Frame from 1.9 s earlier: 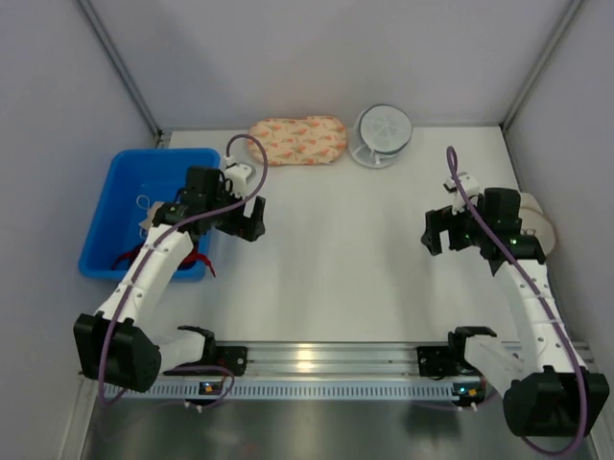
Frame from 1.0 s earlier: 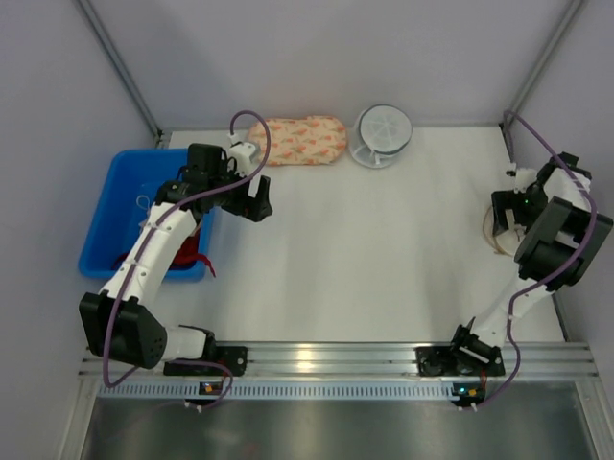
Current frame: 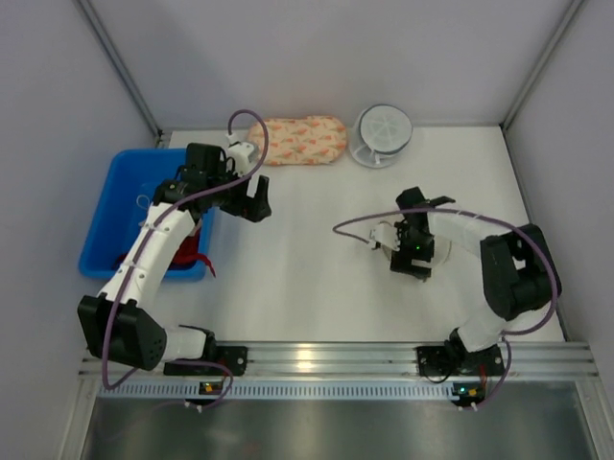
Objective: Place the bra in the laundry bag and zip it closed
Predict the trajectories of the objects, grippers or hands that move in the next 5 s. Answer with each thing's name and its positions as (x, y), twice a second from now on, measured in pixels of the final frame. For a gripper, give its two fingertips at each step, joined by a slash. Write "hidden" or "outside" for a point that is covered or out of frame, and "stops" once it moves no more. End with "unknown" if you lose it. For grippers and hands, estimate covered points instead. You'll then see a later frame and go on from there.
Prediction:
beige-trimmed mesh laundry bag: (414, 244) (390, 254) (390, 254) (390, 254) (390, 254) (383, 251) (322, 245) (339, 247) (346, 254) (347, 255) (356, 212)
robot's left gripper: (242, 201)/(270, 212) (238, 202)/(268, 211) (227, 200)/(259, 205) (224, 200)/(257, 204) (222, 199)/(255, 203) (220, 199)/(254, 203) (237, 204)/(266, 214) (269, 248)/(285, 254) (290, 257)/(301, 264) (303, 257)/(313, 264) (309, 190)/(309, 190)
robot's right gripper: (421, 276)/(422, 248) (391, 224)/(401, 200) (378, 240)/(390, 232) (365, 254)/(371, 249) (368, 256)/(372, 252) (365, 251)/(365, 251) (354, 220)/(354, 220) (396, 235)/(396, 235) (407, 243)/(407, 243) (405, 243)/(405, 243) (419, 219)/(419, 219)

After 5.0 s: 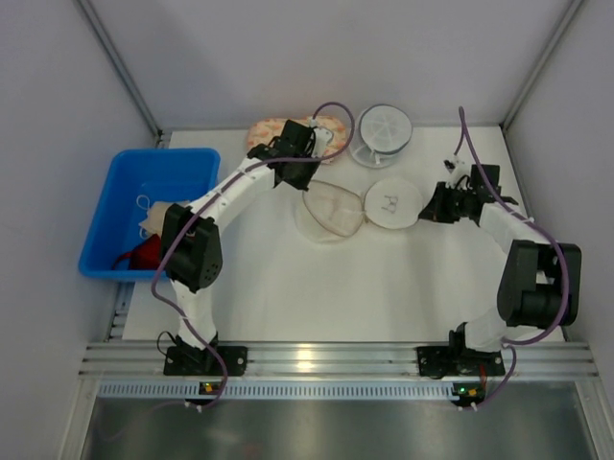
beige bra: (170, 220) (170, 220) (170, 220) (170, 220) (172, 220) (173, 220) (154, 210) (191, 170) (302, 188) (345, 236) (351, 245)
robot's left gripper: (306, 184)/(306, 184) (277, 154)/(305, 169) (143, 173)/(176, 170) (142, 218)/(164, 210) (150, 216)/(159, 213) (154, 215)/(154, 215) (134, 183)/(134, 183) (168, 128)/(168, 128) (300, 151)/(300, 151) (349, 190)/(349, 190) (359, 235)/(359, 235)
robot's right gripper: (420, 216)/(420, 216) (407, 201)/(431, 205) (422, 184)/(450, 180) (440, 195)/(474, 189) (437, 203)/(470, 196) (437, 200)/(469, 194) (435, 196)/(467, 191) (434, 194)/(465, 190) (435, 194)/(466, 190) (450, 203)/(483, 200) (451, 206)/(483, 204)

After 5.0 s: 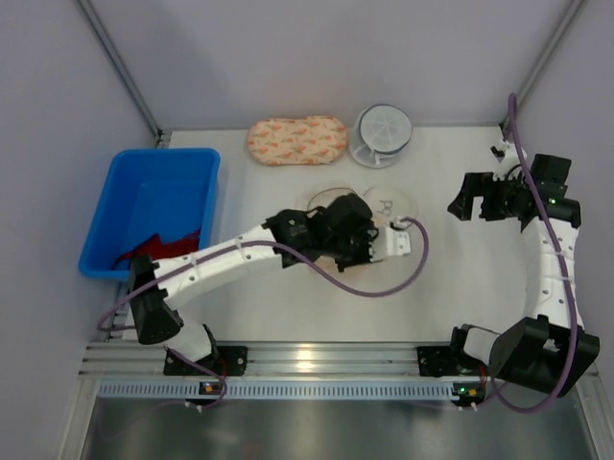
beige bra: (351, 245) (376, 306) (381, 305) (381, 305) (381, 305) (381, 305) (381, 305) (381, 304) (382, 299) (373, 295) (372, 287)
robot's left gripper: (365, 256)/(365, 256) (393, 311)/(393, 326) (370, 299)/(370, 310) (376, 273)/(378, 290) (397, 284)/(389, 303) (398, 276)/(389, 297) (393, 273)/(387, 290) (387, 282)/(383, 295) (387, 273)/(387, 273) (369, 278)/(369, 278) (367, 270)/(367, 270)
robot's right gripper: (450, 207)/(482, 205) (448, 222)/(478, 218) (436, 238)/(459, 236) (425, 253)/(439, 254) (421, 261)/(433, 263) (418, 262)/(428, 263) (414, 262)/(423, 263) (413, 263)/(418, 264) (414, 264)/(415, 264) (407, 258)/(411, 259) (390, 262)/(399, 264)

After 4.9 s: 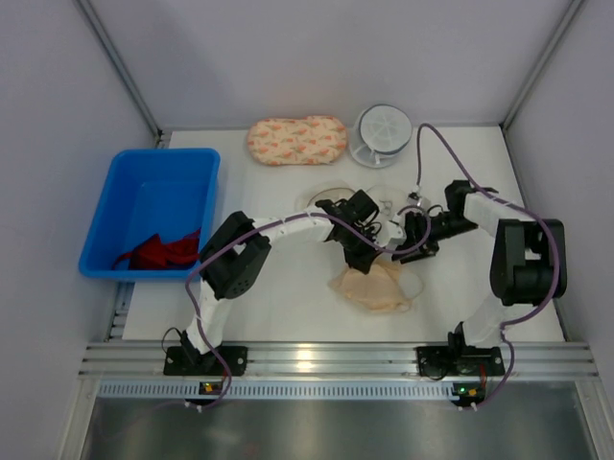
beige bra: (372, 287) (370, 287) (370, 286) (370, 284) (370, 282) (366, 271) (361, 269) (357, 271) (358, 266) (362, 256) (366, 241)
robot's left gripper: (367, 271)/(367, 272) (363, 263)/(364, 271) (362, 259)/(363, 268) (353, 286)/(354, 290) (354, 275)/(356, 285) (322, 226)/(338, 248) (336, 243)/(347, 259) (352, 256)/(353, 257) (354, 253)/(354, 254) (358, 239)/(358, 240) (334, 203)/(351, 225)
robot's right gripper: (392, 259)/(400, 262) (387, 267)/(400, 268) (380, 264)/(399, 261) (374, 270)/(393, 269) (379, 279)/(379, 279) (376, 261)/(376, 261) (373, 253)/(374, 253) (368, 256)/(368, 256) (365, 250)/(378, 226) (359, 252)/(360, 248) (363, 237)/(363, 236)

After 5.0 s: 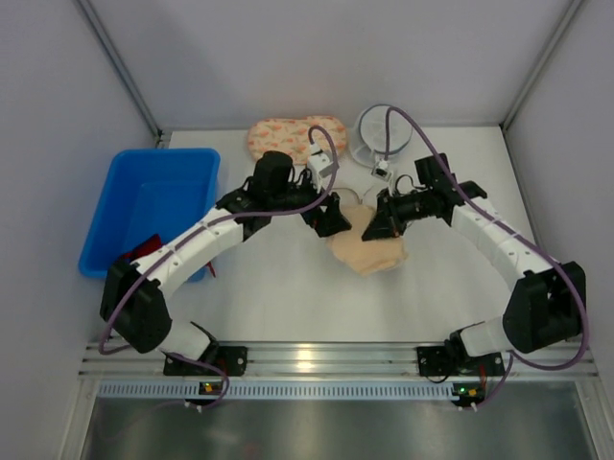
beige-trimmed mesh laundry bag: (356, 210) (356, 210) (356, 210) (357, 211) (354, 213) (347, 216) (340, 218) (342, 223) stops
beige bra: (366, 241) (377, 173) (370, 136) (359, 151) (340, 175) (334, 202) (316, 216) (317, 222) stops
robot's left gripper: (334, 203)/(351, 225) (294, 166)/(316, 173) (300, 203)/(315, 203) (313, 219)/(313, 219) (317, 217)/(317, 217) (319, 206)/(319, 206) (315, 187)/(316, 187) (309, 211)/(309, 211) (307, 222)/(307, 222) stops
robot's right gripper: (363, 237)/(364, 236) (378, 168)/(379, 168) (370, 134)/(370, 134) (359, 150)/(360, 150) (339, 171)/(339, 170) (334, 203)/(334, 203) (317, 221)/(317, 221) (309, 230)/(309, 230) (309, 228)/(323, 224) (358, 204)/(373, 201) (400, 203)/(415, 202)

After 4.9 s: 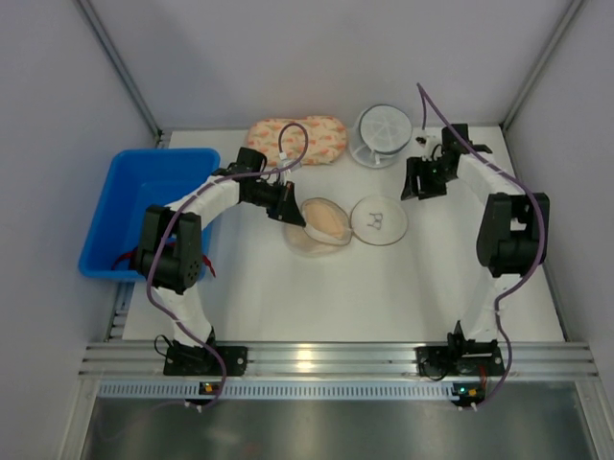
beige-trimmed mesh laundry bag: (345, 224) (345, 224) (351, 213) (349, 216) (341, 227) (334, 227) stops
beige bra: (319, 224) (319, 224) (321, 218) (321, 226) (318, 238) (317, 239) (317, 240) (317, 240) (325, 239) stops
robot's left gripper: (305, 224)/(305, 224) (305, 224)/(305, 224) (298, 220)/(298, 220) (302, 224)/(302, 224) (303, 229)/(315, 232) (326, 197)/(348, 209) (359, 212)/(383, 225) (363, 210)/(373, 214) (351, 215)/(352, 215) (327, 216)/(327, 216) (319, 214)/(320, 214)
robot's right gripper: (402, 199)/(418, 199) (395, 213)/(403, 213) (407, 199)/(407, 199) (405, 196)/(406, 196) (391, 202)/(391, 202) (377, 197)/(377, 197) (368, 200)/(369, 200) (364, 201)/(364, 201) (370, 180)/(393, 183) (375, 218)/(388, 231) (352, 232)/(358, 240)

